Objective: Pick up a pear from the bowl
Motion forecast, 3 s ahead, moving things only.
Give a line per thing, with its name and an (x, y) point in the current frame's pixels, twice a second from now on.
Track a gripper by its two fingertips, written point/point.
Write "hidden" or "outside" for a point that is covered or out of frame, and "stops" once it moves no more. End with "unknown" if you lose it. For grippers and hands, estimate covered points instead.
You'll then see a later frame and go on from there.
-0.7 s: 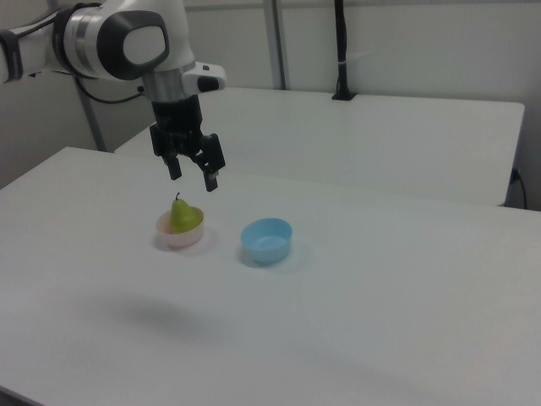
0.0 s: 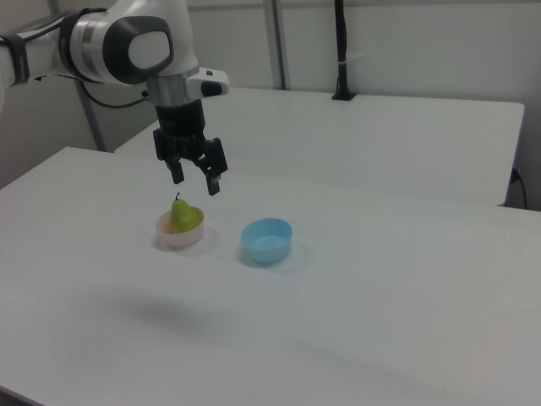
green pear: (184, 217) (184, 217) (184, 217) (186, 206) (187, 194) (191, 198) (199, 251)
gripper: (215, 193)/(182, 183) (217, 180)/(185, 175) (200, 203)/(170, 202) (199, 222)/(170, 223) (201, 217)/(174, 219) (208, 202)/(178, 202) (218, 260)/(184, 258)

